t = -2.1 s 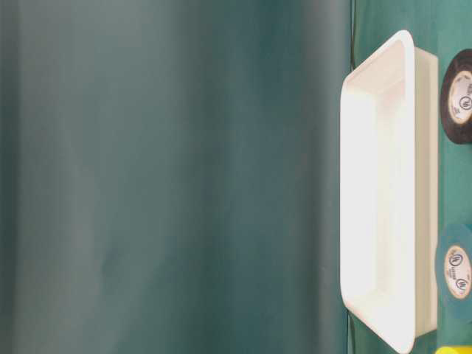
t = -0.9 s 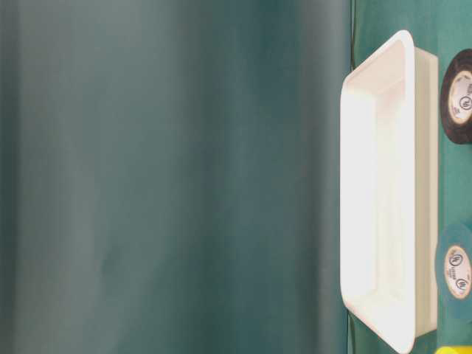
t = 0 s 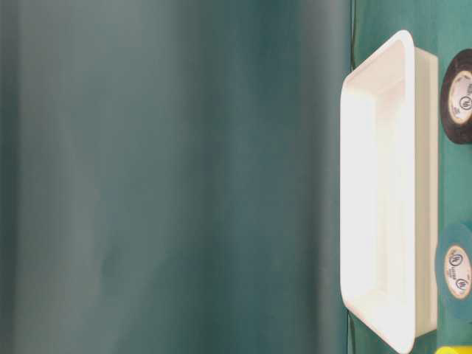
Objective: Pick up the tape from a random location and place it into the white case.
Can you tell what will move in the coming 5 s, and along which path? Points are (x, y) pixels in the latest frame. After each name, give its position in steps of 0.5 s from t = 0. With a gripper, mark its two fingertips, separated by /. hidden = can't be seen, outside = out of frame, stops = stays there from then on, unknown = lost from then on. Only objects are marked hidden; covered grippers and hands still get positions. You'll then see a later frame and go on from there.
robot's left gripper: outside outside (87, 344)/outside (66, 192)/(13, 207) (46, 82)/outside (32, 45)/outside (60, 43)/(8, 6) (138, 62)/(101, 24) (140, 71)/(106, 36) (140, 71)/(105, 36) (167, 74)/(144, 40)

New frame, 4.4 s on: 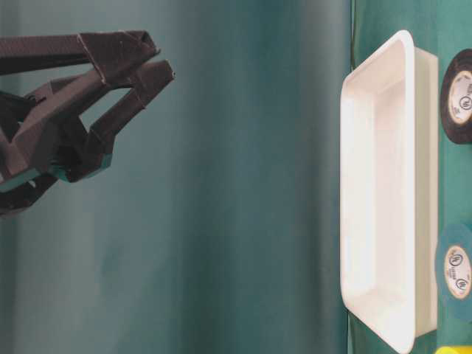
robot's left gripper: (140, 71)/(105, 36) (155, 73)/(127, 38) (287, 74)/(307, 39) (362, 60)/(412, 20) (452, 64)/outside outside outside outside outside outside (373, 77)/(385, 69)

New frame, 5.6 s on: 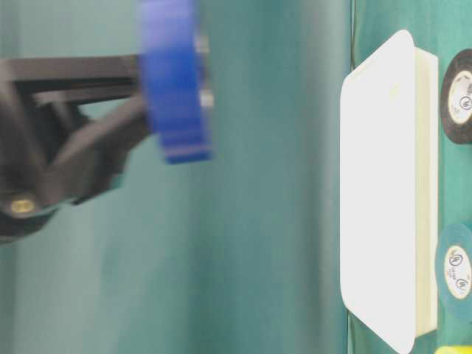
blue tape roll: (176, 74) (93, 83) (93, 83) (103, 88) (119, 96) (146, 144) (158, 168) (162, 171) (162, 172) (194, 175) (298, 191)
robot's left gripper: (170, 79)/(164, 71) (93, 85)/(79, 78) (94, 85)/(80, 78) (96, 85)/(82, 78) (114, 99)/(104, 92) (138, 156)/(133, 149) (146, 180)/(142, 172) (151, 183)/(148, 176) (150, 184)/(146, 176) (174, 184)/(172, 177) (275, 201)/(276, 194)

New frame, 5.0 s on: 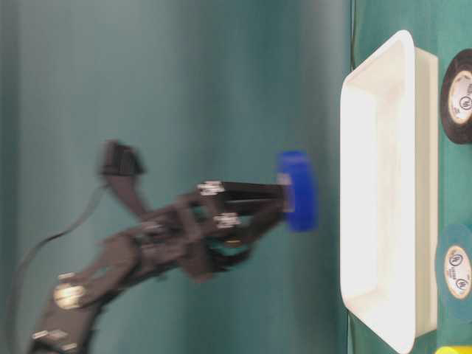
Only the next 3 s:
blue tape roll: (297, 191) (365, 204) (382, 202) (392, 202) (399, 203) stops
robot's left gripper: (273, 201)/(275, 194) (343, 213)/(347, 205) (354, 213)/(358, 205) (352, 223)/(364, 198) (351, 231)/(366, 202) (279, 224)/(284, 195) (244, 220)/(245, 191)

